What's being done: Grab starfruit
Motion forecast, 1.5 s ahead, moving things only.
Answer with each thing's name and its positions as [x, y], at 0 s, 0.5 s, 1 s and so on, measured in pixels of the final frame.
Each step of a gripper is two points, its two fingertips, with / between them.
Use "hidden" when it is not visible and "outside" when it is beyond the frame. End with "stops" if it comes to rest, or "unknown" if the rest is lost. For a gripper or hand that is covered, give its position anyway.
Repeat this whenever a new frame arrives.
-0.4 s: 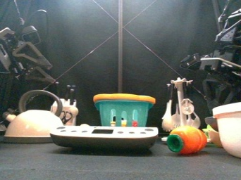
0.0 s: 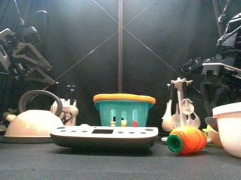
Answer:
right gripper: [209, 116]/[227, 115] [204, 128]/[224, 129] [204, 135]/[225, 136] [204, 136]/[225, 138]

